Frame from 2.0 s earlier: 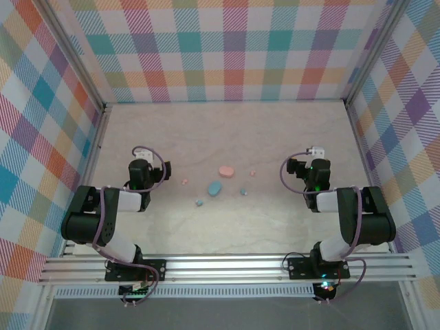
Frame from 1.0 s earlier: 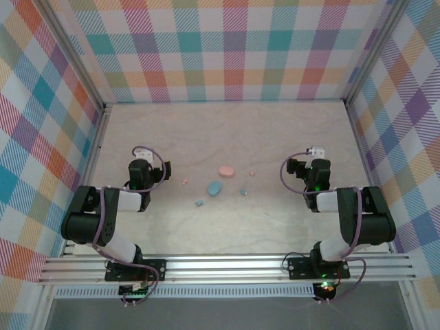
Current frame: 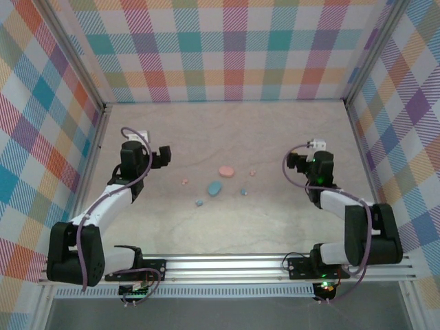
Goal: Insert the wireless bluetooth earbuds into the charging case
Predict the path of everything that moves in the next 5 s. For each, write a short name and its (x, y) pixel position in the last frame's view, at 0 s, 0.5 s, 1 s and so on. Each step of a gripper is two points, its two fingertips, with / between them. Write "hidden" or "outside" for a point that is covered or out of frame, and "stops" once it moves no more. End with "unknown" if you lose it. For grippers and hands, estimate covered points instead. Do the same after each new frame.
pink earbud charging case: (226, 171) (226, 171) (226, 171) (226, 171) (226, 171) (228, 173) (229, 172) (231, 167) (233, 160) (231, 161) (228, 168)
robot's left gripper: (141, 150)/(165, 148) (194, 174)/(212, 183) (222, 158)/(230, 175) (225, 165)/(230, 179) (224, 167)/(228, 179) (224, 171)/(226, 180) (224, 172)/(227, 179) (226, 166)/(229, 172) (229, 161)/(232, 167) (228, 160)/(231, 166) (220, 153)/(229, 166)
robot's right gripper: (294, 152)/(318, 153) (266, 153)/(284, 154) (255, 162)/(270, 163) (255, 168)/(271, 169) (256, 164)/(272, 168) (263, 154)/(276, 166) (257, 154)/(267, 167) (250, 158)/(258, 170) (235, 156)/(241, 166) (234, 160)/(235, 162) (233, 154)/(233, 154)

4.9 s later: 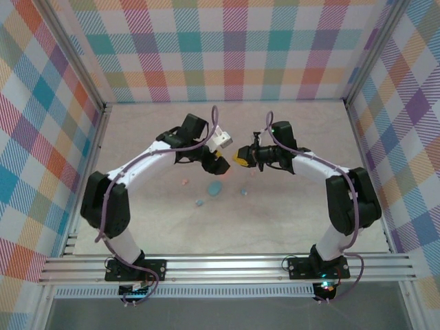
pink earbud charging case: (225, 172) (241, 153) (241, 152) (241, 151) (241, 151) (240, 151) (238, 151) (232, 135) (223, 134) (225, 128) (225, 129)
robot's left gripper: (221, 157)/(229, 167) (212, 149)/(225, 161) (211, 160)/(221, 166) (205, 160)/(216, 164) (205, 161)/(216, 165) (205, 162)/(215, 166) (203, 165)/(214, 169) (206, 149)/(217, 152) (219, 136)/(230, 141) (223, 134)/(232, 138) (225, 135)/(233, 139)
robot's right gripper: (233, 158)/(233, 158) (234, 148)/(235, 149) (240, 143)/(247, 146) (231, 147)/(242, 147) (233, 149)/(245, 148) (231, 150)/(243, 148) (234, 150)/(240, 149) (228, 132)/(233, 136) (223, 129)/(225, 136) (223, 122)/(226, 129) (224, 123)/(227, 130)

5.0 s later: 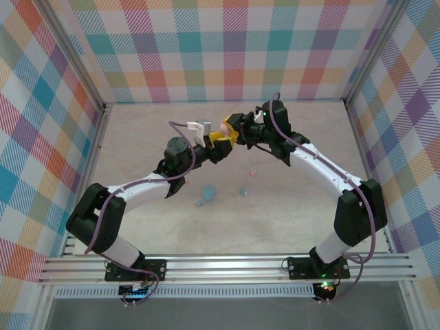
pink earbud charging case: (225, 129) (225, 129) (225, 131) (226, 129) (227, 132) (229, 139) (234, 143) (232, 142) (229, 142) (227, 139) (225, 136)
robot's left gripper: (225, 135)/(233, 139) (222, 134)/(230, 139) (226, 131)/(233, 134) (228, 129)/(234, 132) (230, 136)/(234, 139) (225, 141)/(228, 147) (230, 143)/(232, 150) (228, 140)/(230, 146) (225, 140)/(228, 148) (222, 136)/(233, 157) (202, 135)/(216, 142)
robot's right gripper: (224, 123)/(227, 130) (224, 124)/(226, 131) (225, 127)/(227, 134) (226, 125)/(228, 132) (224, 126)/(229, 139) (243, 117)/(249, 129) (233, 130)/(239, 142) (228, 137)/(232, 143) (226, 138)/(229, 143) (226, 136)/(229, 141) (226, 134)/(228, 137)

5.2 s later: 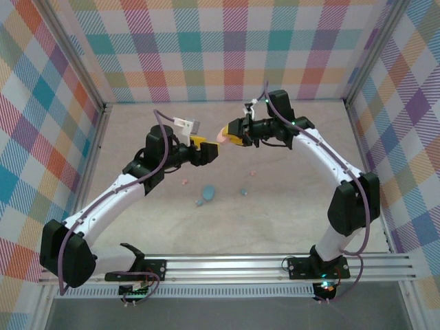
pink earbud charging case: (223, 136) (221, 142) (220, 144) (221, 149) hidden hidden (228, 170) (228, 170) (224, 170) stops
robot's left gripper: (205, 141)/(218, 146) (214, 144)/(224, 149) (220, 149)/(225, 151) (224, 163)/(231, 164) (226, 169)/(234, 170) (219, 165)/(235, 168) (182, 173)/(199, 172) (175, 173)/(191, 172) (168, 177)/(185, 175) (170, 177)/(187, 177) (176, 176)/(191, 179)
robot's right gripper: (223, 135)/(226, 138) (219, 143)/(222, 146) (218, 144)/(221, 148) (244, 150)/(253, 159) (253, 158)/(262, 166) (254, 162)/(264, 169) (222, 167)/(236, 169) (217, 166)/(232, 166) (202, 168)/(214, 164) (205, 165)/(218, 156) (214, 176)/(223, 163)

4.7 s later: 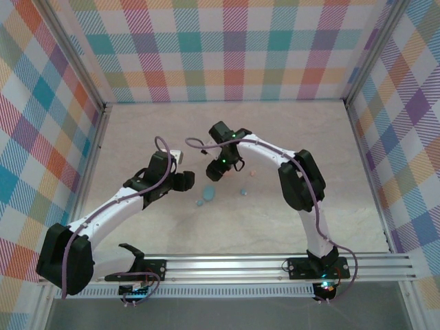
pink earbud charging case: (223, 170) (223, 169) (223, 169) (223, 168) (221, 157) (225, 162) (228, 171) (226, 172) stops
robot's left gripper: (173, 174)/(190, 176) (176, 176)/(192, 179) (177, 177)/(193, 181) (177, 176)/(193, 180) (180, 169)/(195, 178) (199, 162)/(205, 180) (215, 162)/(218, 180) (223, 163)/(224, 181) (224, 165)/(225, 181) stops
robot's right gripper: (213, 176)/(223, 165) (215, 173)/(224, 161) (218, 175)/(225, 163) (224, 174)/(226, 167) (225, 167)/(227, 160) (230, 169)/(231, 160) (232, 179)/(233, 169) (231, 180)/(232, 170) stops

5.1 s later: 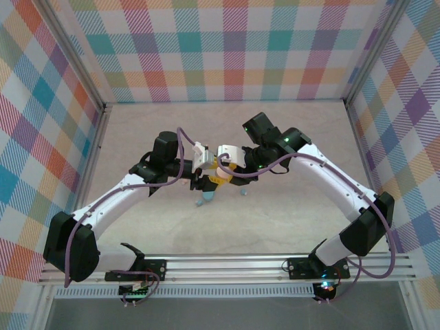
pink earbud charging case: (223, 172) (223, 172) (223, 172) (224, 172) (224, 172) (224, 172) (225, 172) (220, 172) (216, 165) stops
robot's left gripper: (225, 168)/(225, 182) (225, 168)/(225, 183) (225, 168)/(225, 183) (224, 168)/(225, 182) (225, 169)/(225, 183) (225, 172)/(225, 181) (225, 172)/(225, 181) (217, 172)/(220, 179) (215, 166)/(218, 174) stops
robot's right gripper: (229, 180)/(229, 171) (229, 180)/(228, 171) (228, 180)/(228, 171) (229, 180)/(229, 170) (229, 180)/(229, 170) (229, 180)/(229, 171) (229, 180)/(229, 166) (230, 166)/(237, 145) (223, 172)/(229, 153) (221, 171)/(227, 152) (219, 165)/(225, 146)

